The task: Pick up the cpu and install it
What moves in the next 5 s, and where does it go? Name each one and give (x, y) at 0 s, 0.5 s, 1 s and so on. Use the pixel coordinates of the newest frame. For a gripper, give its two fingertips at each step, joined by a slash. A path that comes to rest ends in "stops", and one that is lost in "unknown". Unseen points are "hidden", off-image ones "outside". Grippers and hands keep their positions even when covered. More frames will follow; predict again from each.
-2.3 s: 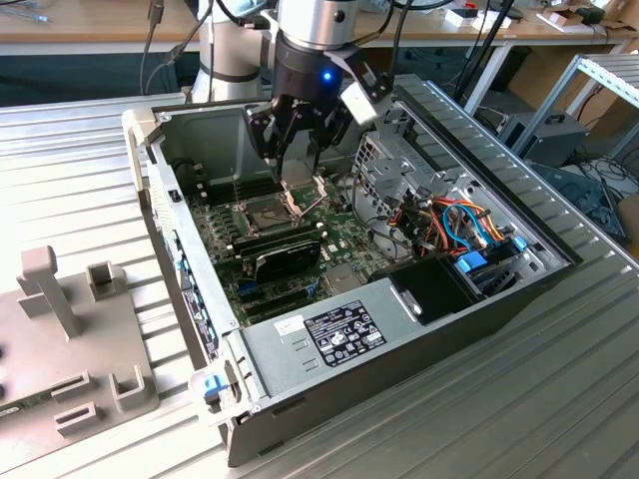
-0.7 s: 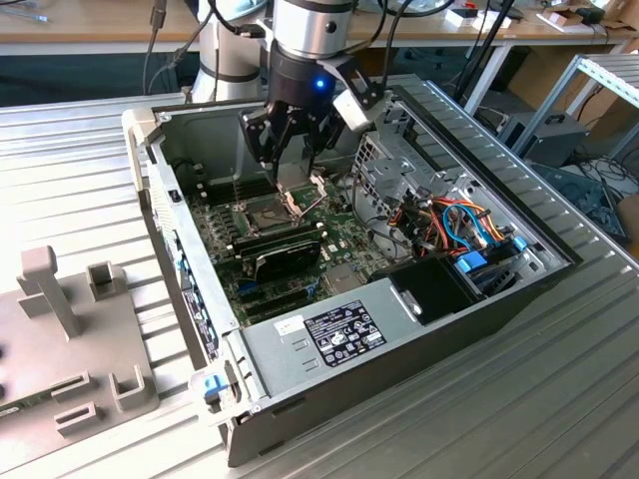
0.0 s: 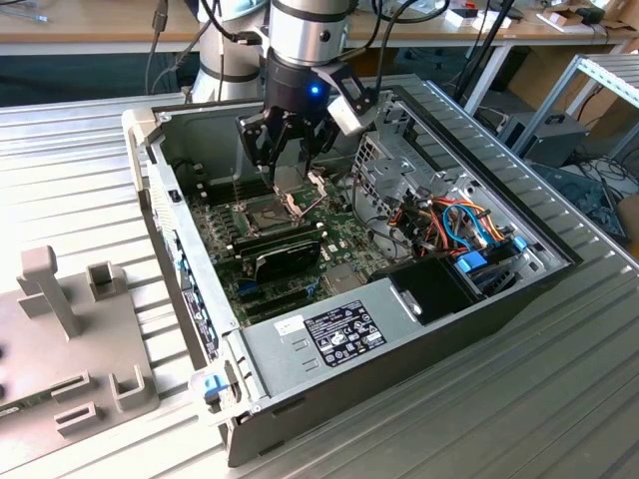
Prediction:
square silver CPU: (288, 178) (283, 178) (280, 178) (278, 180) (278, 180) (278, 181) (277, 182) (277, 186) (276, 189) (274, 192) (273, 196)
gripper: (300, 174)/(271, 181) (295, 173)/(267, 179) (292, 174)/(264, 180) (290, 175)/(262, 182) (289, 175)/(262, 182) (289, 175)/(262, 182) (289, 179)/(262, 186) (288, 183)/(261, 190) (287, 184)/(261, 191) stops

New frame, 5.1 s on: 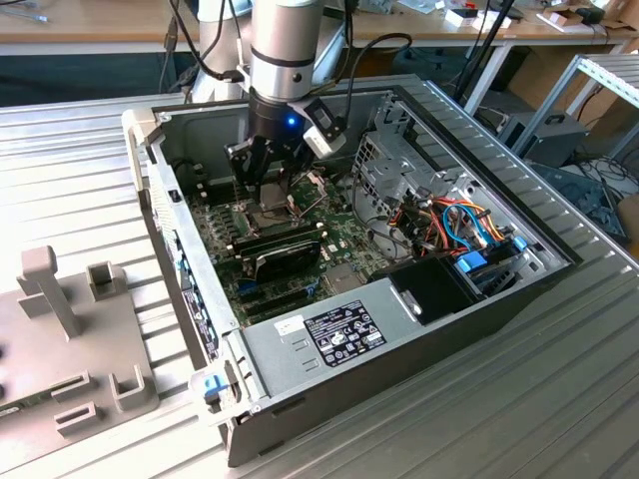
gripper: (284, 190)/(258, 197) (283, 193)/(258, 200) (283, 193)/(258, 200) (285, 196)/(259, 203) (285, 197)/(259, 205) (284, 198)/(259, 206) (284, 200)/(259, 207) stops

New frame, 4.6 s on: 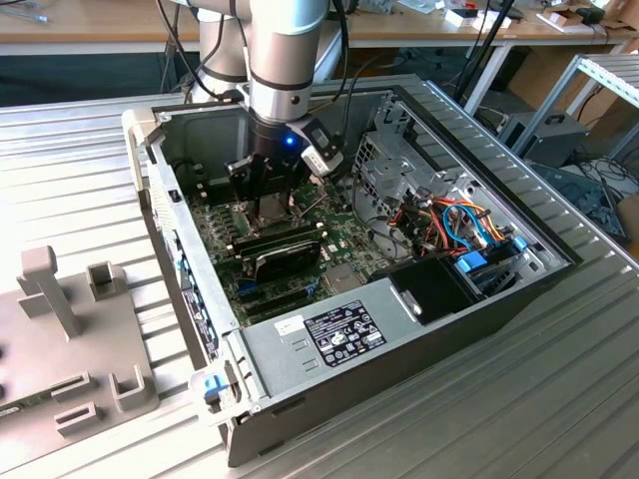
square silver CPU: (272, 208) (271, 208) (270, 208) (269, 209) (269, 209) (270, 204) (271, 198) (273, 190) (274, 183) (274, 178) (275, 176)
gripper: (283, 204)/(258, 211) (283, 204)/(258, 211) (282, 204)/(257, 212) (281, 204)/(256, 212) (281, 204)/(255, 212) (281, 199)/(256, 207) (283, 193)/(257, 200) (284, 187)/(257, 194) (285, 179)/(258, 187) (286, 173)/(259, 180) (287, 170)/(259, 177)

